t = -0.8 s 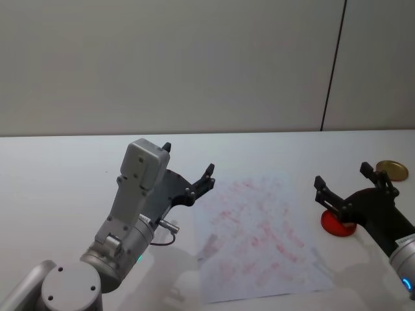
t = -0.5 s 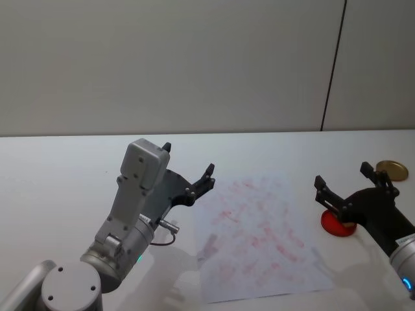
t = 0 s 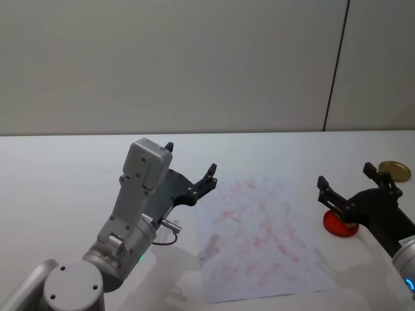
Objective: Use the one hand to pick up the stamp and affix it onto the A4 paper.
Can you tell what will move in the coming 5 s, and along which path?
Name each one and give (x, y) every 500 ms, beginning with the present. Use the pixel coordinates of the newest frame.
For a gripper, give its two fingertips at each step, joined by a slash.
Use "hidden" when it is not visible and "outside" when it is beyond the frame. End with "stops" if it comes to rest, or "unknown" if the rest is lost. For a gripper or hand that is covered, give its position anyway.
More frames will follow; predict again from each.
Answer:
wooden block stamp: (346, 214) (346, 214) (346, 214) (346, 214) (346, 214) (343, 214) (337, 208) (311, 208) (284, 217) (271, 235) (268, 249)
right gripper: (321, 178)/(368, 165) (330, 189)/(375, 177) (334, 199)/(377, 187) (332, 207)/(373, 197) (330, 211)/(363, 204) (334, 211)/(350, 206) (329, 204)/(342, 199) (302, 205)/(316, 199) (276, 215)/(289, 209) (264, 233)/(277, 227) (259, 247)/(272, 240)

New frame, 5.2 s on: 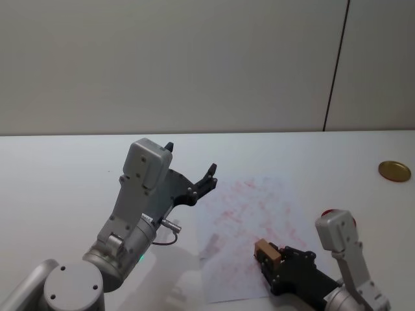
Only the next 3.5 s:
wooden block stamp: (267, 255) (273, 239) (279, 224) (285, 209) (315, 194) (339, 192) (347, 197) (345, 204)
right gripper: (259, 252)/(272, 245) (265, 237)/(278, 230) (271, 222)/(284, 215) (277, 207)/(290, 200) (307, 192)/(322, 186) (331, 189)/(346, 184) (340, 195)/(353, 190) (337, 201)/(351, 196)

